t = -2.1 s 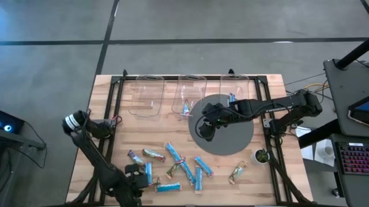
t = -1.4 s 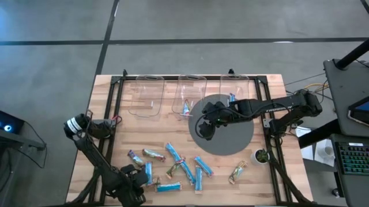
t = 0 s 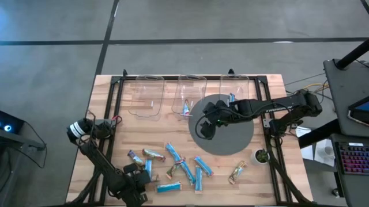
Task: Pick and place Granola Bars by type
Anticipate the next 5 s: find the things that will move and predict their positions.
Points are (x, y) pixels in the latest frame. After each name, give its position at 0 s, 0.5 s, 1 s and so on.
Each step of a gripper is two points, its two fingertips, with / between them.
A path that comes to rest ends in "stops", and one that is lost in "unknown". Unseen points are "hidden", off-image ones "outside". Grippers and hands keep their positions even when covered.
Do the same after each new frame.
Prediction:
gold-wrapped granola bar: (149, 181) (146, 163) (140, 105) (143, 94) (148, 105) stops
robot's left gripper: (142, 185)/(143, 189) (144, 166)/(146, 168) (140, 111)/(142, 111) (142, 99)/(144, 99) (142, 101)/(146, 102) (141, 107)/(144, 109) (137, 134)/(138, 138) (139, 148)/(140, 153) (136, 161)/(136, 167) (137, 159)/(135, 165) (135, 154)/(134, 160)
robot's right gripper: (201, 125)/(205, 118) (200, 124)/(205, 116) (199, 123)/(203, 116) (198, 122)/(204, 116) (198, 121)/(203, 115) (197, 122)/(202, 117) (199, 129)/(204, 123) (205, 139)/(210, 133) (206, 145)/(210, 137) (206, 142)/(210, 134) (206, 138)/(210, 131)

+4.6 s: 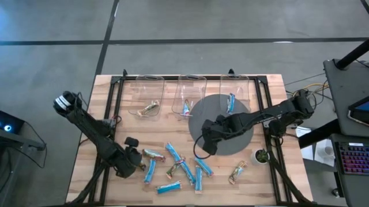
granola bar with dark blue end: (137, 160) (141, 155) (146, 150) (150, 145) (162, 137) (173, 135) (176, 134) (179, 132) (179, 132) (181, 130) (200, 108)
robot's left gripper: (136, 157)/(134, 163) (135, 155)/(134, 160) (137, 157)/(137, 158) (149, 146)/(149, 147) (160, 135)/(160, 136) (170, 135)/(171, 136) (175, 133)/(175, 134) (178, 131)/(178, 132) (179, 131)/(179, 132) (179, 128)/(180, 131) (161, 127)/(163, 131)
robot's right gripper: (206, 141)/(210, 133) (206, 138)/(210, 130) (204, 131)/(209, 124) (202, 122)/(208, 117) (184, 133)/(187, 128) (180, 134)/(184, 129) (180, 135)/(184, 130) (180, 134)/(184, 129) (181, 133)/(183, 129) (182, 130)/(183, 129) (200, 112)/(202, 110)

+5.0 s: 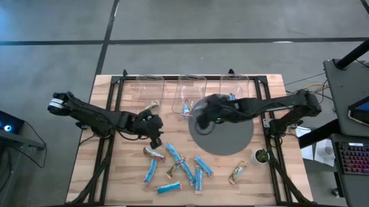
granola bar with dark blue end: (200, 108) (229, 95) hidden (227, 101) stops
robot's left gripper: (161, 127)/(163, 131) (160, 130)/(162, 134) (160, 131)/(162, 134) (153, 141)/(154, 144) (148, 149)/(147, 153) (151, 146)/(151, 150) (155, 149)/(155, 153) (147, 151)/(147, 155) (149, 145)/(150, 153) stops
robot's right gripper: (200, 112)/(202, 110) (240, 92)/(242, 91) (232, 95)/(238, 94) (224, 114)/(232, 111) (217, 120)/(224, 115) stops

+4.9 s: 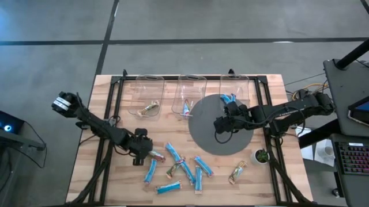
granola bar with red end: (155, 155) (159, 154) (168, 143) (177, 133) (185, 127) (187, 119) (188, 109) (193, 99) (190, 106) stops
robot's left gripper: (149, 147)/(149, 154) (153, 151)/(153, 153) (161, 137)/(161, 139) (173, 129)/(174, 131) (181, 126)/(182, 128) (183, 124)/(183, 126) (175, 118)/(176, 120) (155, 116)/(157, 118) (157, 118)/(158, 120) (154, 127)/(155, 129) (145, 150)/(149, 154)
robot's right gripper: (217, 118)/(224, 114) (217, 118)/(224, 114) (206, 127)/(212, 122) (192, 131)/(196, 125) (190, 129)/(194, 123) (190, 127)/(194, 122) (191, 114)/(192, 113) (195, 99)/(197, 98) (188, 102)/(196, 97) (190, 105)/(198, 97) (192, 117)/(199, 109)

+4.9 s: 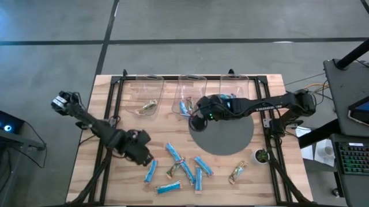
blue-wrapped granola bar: (150, 171) (150, 171) (150, 171) (150, 169) (153, 160) (163, 142) (173, 136) (177, 133) (180, 134) stops
robot's left gripper: (147, 147)/(149, 151) (144, 174)/(149, 179) (145, 178)/(150, 182) (147, 176)/(150, 179) (149, 166)/(150, 166) (158, 146)/(158, 147) (168, 140)/(168, 141) (173, 136)/(173, 137) stops
robot's right gripper: (192, 116)/(199, 107) (194, 124)/(201, 114) (195, 125)/(201, 116) (195, 125)/(201, 116) (189, 132)/(193, 121) (185, 133)/(187, 121) (185, 133)/(186, 121) (184, 135)/(186, 123) (183, 135)/(185, 124) (183, 135)/(184, 127) (183, 133)/(184, 128)

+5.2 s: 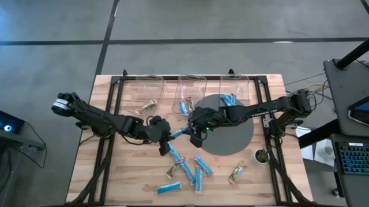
blue-wrapped granola bar: (180, 132) (185, 123) (190, 114) (195, 106) stops
robot's left gripper: (174, 135)/(175, 136) (172, 131)/(175, 136) (158, 131)/(162, 136) (157, 130)/(161, 135) (156, 131)/(160, 136) (154, 138)/(158, 143) (152, 147)/(156, 151) (149, 149)/(153, 154) (150, 153)/(153, 158) stops
robot's right gripper: (183, 132)/(184, 128) (184, 130)/(184, 127) (192, 104)/(194, 102) (194, 94)/(198, 91) (188, 116)/(192, 110) (189, 137)/(192, 130) (195, 151)/(199, 145) (209, 166)/(215, 163) (216, 179)/(223, 178) (230, 178)/(239, 178) (233, 173)/(243, 173)

